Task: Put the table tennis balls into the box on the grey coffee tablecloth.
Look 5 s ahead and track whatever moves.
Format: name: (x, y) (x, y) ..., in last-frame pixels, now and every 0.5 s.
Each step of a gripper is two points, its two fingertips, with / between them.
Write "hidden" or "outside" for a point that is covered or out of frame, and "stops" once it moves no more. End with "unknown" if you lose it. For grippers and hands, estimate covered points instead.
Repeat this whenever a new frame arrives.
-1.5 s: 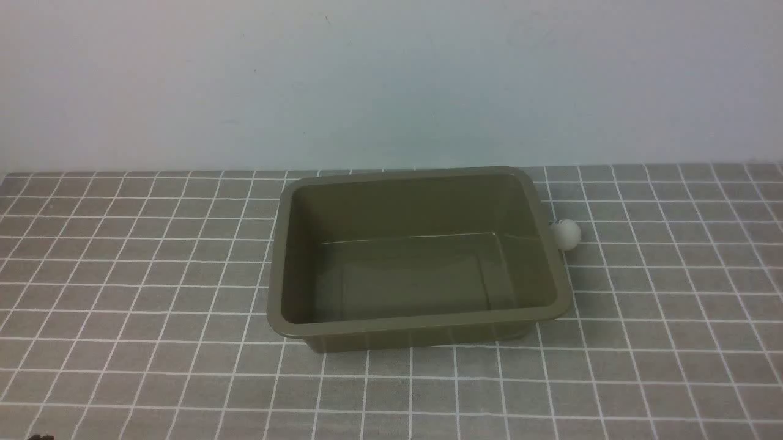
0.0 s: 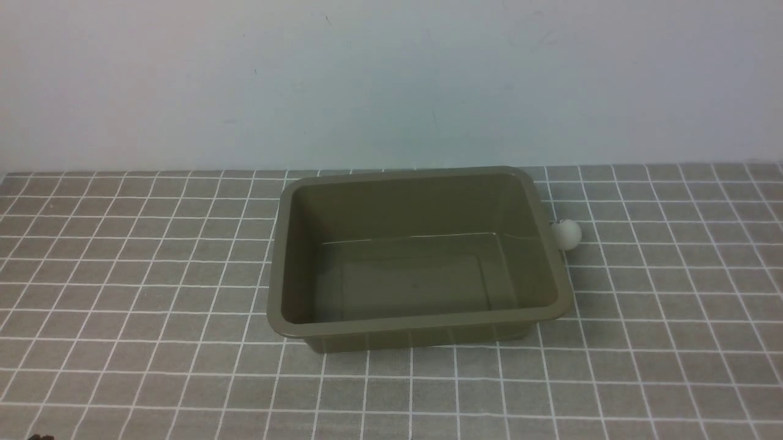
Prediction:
white table tennis ball: (564, 235) (564, 235) (564, 235) (564, 235) (563, 236) (591, 192) (475, 241) (447, 274) (427, 288) (416, 295) (409, 306)
robot's right gripper: outside outside (665, 205)/(666, 205) (582, 207)/(596, 208) (552, 227)/(588, 231) (570, 191)/(599, 191) (462, 201)/(500, 192) (639, 130)/(643, 129) outside outside outside

